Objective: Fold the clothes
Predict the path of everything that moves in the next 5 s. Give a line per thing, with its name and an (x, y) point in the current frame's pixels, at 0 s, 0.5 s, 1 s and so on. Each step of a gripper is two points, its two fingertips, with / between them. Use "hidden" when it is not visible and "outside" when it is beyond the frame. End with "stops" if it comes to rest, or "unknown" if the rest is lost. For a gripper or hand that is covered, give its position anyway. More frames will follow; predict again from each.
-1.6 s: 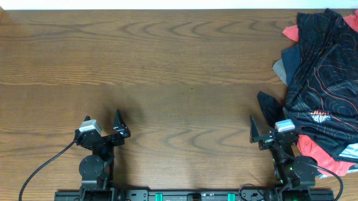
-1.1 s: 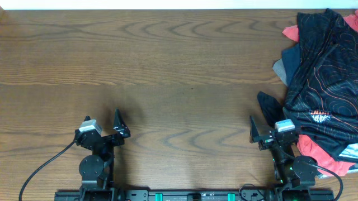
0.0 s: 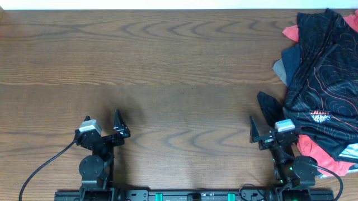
black patterned jersey: (326, 87) (326, 87) (326, 87) (326, 87) (324, 83) (322, 79) (309, 77) (289, 77) (281, 77) (281, 77) (272, 76)
robot's left gripper: (90, 117)/(117, 110) (90, 117)/(117, 110) (94, 121)/(121, 114) (97, 119)/(124, 111) (98, 119)/(125, 111) (98, 118)/(125, 111) (98, 115)/(125, 107) (105, 112)/(130, 103) (150, 119)/(169, 108) (197, 121)/(213, 112) (191, 98)/(191, 98)
robot's right gripper: (251, 116)/(282, 109) (251, 116)/(281, 109) (256, 109)/(286, 106) (255, 110)/(283, 107) (273, 118)/(273, 118) (272, 82)/(272, 82) (187, 89)/(188, 88) (188, 95)/(212, 82) (245, 92)/(274, 92) (253, 96)/(283, 98) (253, 99)/(283, 101)

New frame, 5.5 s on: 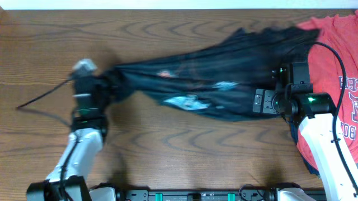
black patterned jersey: (229, 75) (155, 88) (154, 89) (154, 88) (153, 89) (151, 89) (150, 90) (148, 91) (147, 92) (145, 93) (144, 94)
robot's left gripper: (104, 69)/(105, 68) (131, 109)/(145, 93) (171, 144)/(191, 129) (182, 137)/(187, 132) (155, 126)/(156, 125) (156, 136)/(171, 120) (153, 146)/(173, 131) (167, 133)/(174, 128) (145, 143)/(146, 142) (127, 147)/(128, 146) (127, 149)/(128, 148)
robot's right gripper: (256, 100)/(286, 103) (256, 100)/(286, 103) (257, 102)/(286, 105) (257, 103)/(286, 106) (257, 103)/(287, 106) (257, 103)/(287, 106) (257, 103)/(287, 106) (257, 104)/(287, 107) (251, 101)/(279, 103) (238, 93)/(257, 97) (231, 76)/(245, 81)

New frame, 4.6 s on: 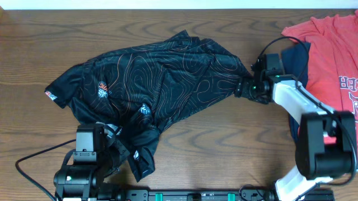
black patterned jersey: (144, 94) (144, 94) (153, 91) (167, 87) (181, 83) (183, 69) (184, 33) (187, 35) (189, 51) (192, 69) (194, 76)
robot's left gripper: (127, 148)/(127, 147) (127, 148)/(128, 148) (126, 138)/(127, 137) (119, 96)/(120, 95) (72, 56)/(72, 56) (90, 21)/(90, 21) outside (95, 24)/(96, 24) (118, 99)/(119, 98) (116, 139)/(116, 139) (113, 90)/(113, 90)
robot's right gripper: (235, 90)/(252, 95) (234, 76)/(242, 79) (241, 88)/(241, 88) (284, 70)/(284, 70) (326, 47)/(326, 47) (291, 25)/(291, 25) outside (312, 38)/(312, 38) (292, 99)/(292, 99) (284, 128)/(284, 128) (280, 85)/(280, 85)

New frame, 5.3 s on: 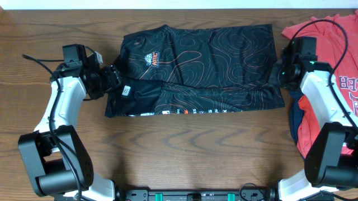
black patterned jersey: (196, 73) (196, 73) (197, 74) (198, 80) (196, 89) (195, 98) stops
robot's left gripper: (108, 88)/(124, 78) (104, 108)/(122, 97) (109, 112)/(119, 107) (109, 131)/(109, 131) (83, 132)/(100, 118) (85, 87)/(107, 73) (105, 51)/(125, 43) (126, 52)/(140, 48) (120, 54)/(139, 49) (118, 56)/(134, 52) (134, 55)/(134, 55)
robot's right gripper: (266, 77)/(281, 81) (266, 102)/(281, 106) (270, 105)/(273, 105) (273, 122)/(273, 122) (270, 134)/(280, 137) (268, 97)/(287, 103) (265, 98)/(284, 103) (264, 97)/(284, 101) (264, 97)/(284, 101) (264, 96)/(284, 100) (264, 91)/(280, 95)

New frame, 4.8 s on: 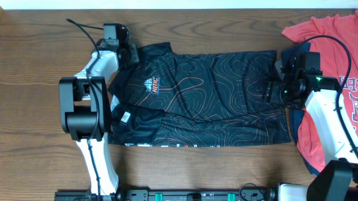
black patterned jersey: (195, 100) (195, 100) (196, 100) (196, 100) (196, 100) (196, 100) (195, 101) (196, 111) (194, 120) stops
robot's left gripper: (133, 55)/(133, 55) (135, 52)/(136, 52) (136, 59)/(137, 58) (136, 60)/(137, 60) (136, 61)/(137, 61) (136, 61)/(137, 61) (131, 63)/(132, 63) (122, 73)/(123, 73) (121, 105)/(121, 105) (117, 125)/(127, 120) (115, 125)/(129, 119)
robot's right gripper: (264, 95)/(283, 100) (262, 78)/(279, 81) (261, 50)/(277, 53) (262, 48)/(277, 51) (263, 46)/(279, 49) (265, 49)/(278, 52) (271, 54)/(271, 54) (284, 77)/(284, 77) (295, 103)/(295, 103) (288, 124)/(297, 125) (279, 125)/(291, 127)

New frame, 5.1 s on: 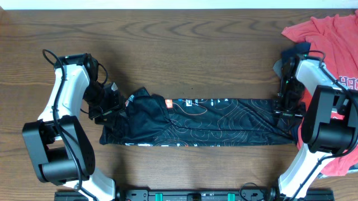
black patterned jersey: (196, 121) (197, 121) (193, 120) (187, 119) (183, 120) (174, 120) (169, 121) stops
robot's left gripper: (115, 124)/(129, 118) (115, 124)/(129, 118) (115, 117)/(128, 111) stops
robot's right gripper: (277, 127)/(289, 129) (278, 126)/(284, 127) (280, 122)/(280, 122) (267, 109)/(267, 109) (254, 111)/(254, 111) (210, 114)/(210, 114) (174, 119)/(184, 116) (201, 111)/(213, 109) (203, 118)/(215, 116) (196, 125)/(196, 125) (182, 134)/(190, 130)

